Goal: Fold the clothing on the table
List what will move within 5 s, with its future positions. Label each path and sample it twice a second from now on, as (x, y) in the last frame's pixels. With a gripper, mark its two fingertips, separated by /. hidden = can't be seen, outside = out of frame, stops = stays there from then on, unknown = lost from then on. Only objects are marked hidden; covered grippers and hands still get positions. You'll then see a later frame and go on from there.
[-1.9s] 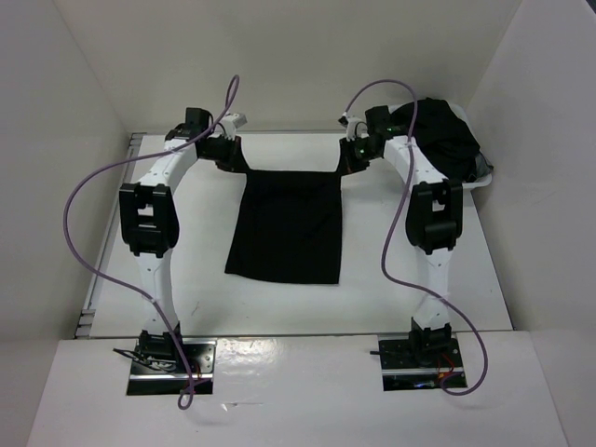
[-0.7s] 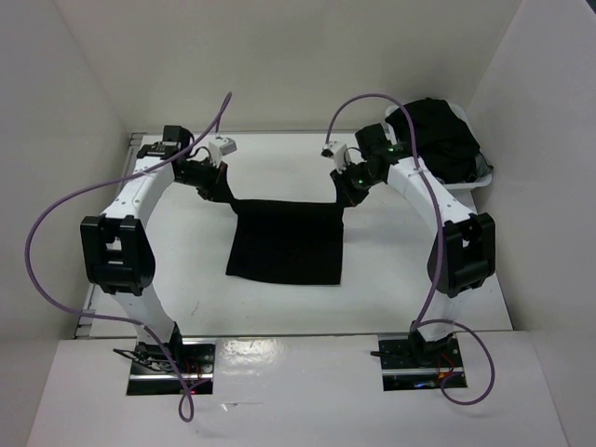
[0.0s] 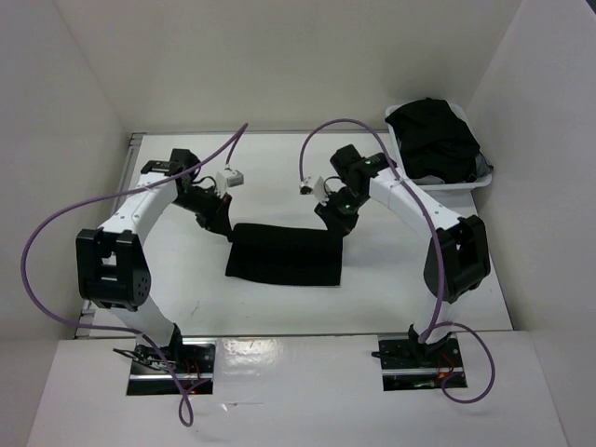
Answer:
black cloth garment: (285, 254) (285, 255) (285, 255) (285, 255) (287, 252) (291, 245) (292, 237) (292, 232) (292, 228) stops
robot's left gripper: (231, 234)/(232, 235) (222, 230)/(231, 240) (159, 214)/(185, 216) (135, 229)/(166, 226) (128, 227)/(160, 223) (129, 227)/(161, 223) (131, 226)/(163, 223) (173, 218)/(199, 223) (210, 210)/(226, 209) (236, 214)/(248, 213) (239, 214)/(241, 214)
robot's right gripper: (332, 241)/(333, 238) (330, 259)/(336, 243) (298, 265)/(314, 249) (289, 264)/(313, 253) (284, 267)/(308, 253) (293, 262)/(313, 244) (293, 243)/(310, 223) (288, 208)/(308, 187) (357, 210)/(381, 199) (354, 211)/(378, 200) (351, 212)/(375, 201)

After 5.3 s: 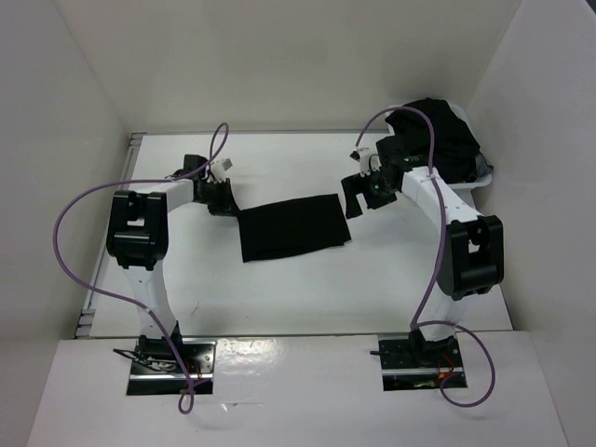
robot's right gripper: (347, 216)/(370, 207) (337, 230)/(353, 227) (331, 221)/(344, 219) (340, 219)/(343, 219) (336, 218)/(343, 218) (333, 216)/(346, 216) (335, 216)/(347, 216) (335, 220)/(342, 220) (334, 220)/(340, 221) (337, 223)/(337, 223) (341, 207)/(341, 207)

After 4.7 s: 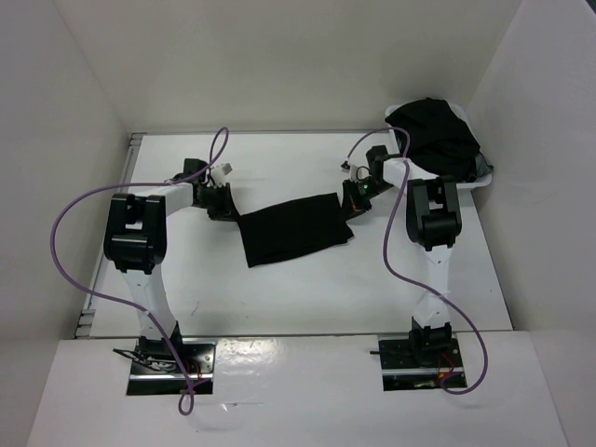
black cloth garment: (294, 229) (290, 226) (282, 232) (275, 236) (273, 237) (271, 237) stops
robot's left gripper: (242, 220)/(242, 220) (243, 221)/(243, 221) (243, 221)/(243, 221) (242, 221)/(242, 221) (242, 221)/(242, 221) (241, 220)/(241, 220) (242, 220)/(242, 220) (234, 220)/(240, 218) (189, 198)/(211, 195) (266, 221)/(276, 228) (267, 244)/(280, 249)
robot's right gripper: (339, 221)/(339, 221) (325, 199)/(325, 199) (300, 210)/(300, 210) (276, 221)/(276, 221) (261, 237)/(261, 237) (255, 229)/(255, 229) (246, 237)/(250, 231) (239, 246)/(250, 230) (300, 229)/(317, 205) (379, 220)/(408, 208) (387, 229)/(416, 219)

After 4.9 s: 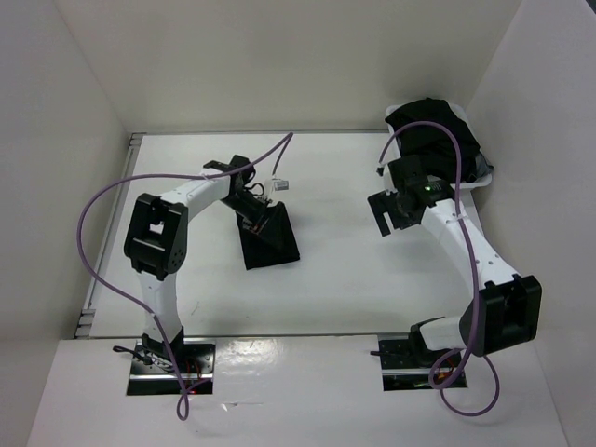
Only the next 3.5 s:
robot's left gripper: (269, 242)/(282, 247) (252, 238)/(272, 244) (234, 235)/(255, 238) (187, 215)/(212, 215) (117, 227)/(150, 220) (104, 230)/(144, 227) stops
robot's right gripper: (387, 230)/(416, 219) (386, 230)/(415, 219) (385, 230)/(414, 219) (410, 223)/(443, 219) (430, 218)/(464, 222) (432, 212)/(469, 214) stops

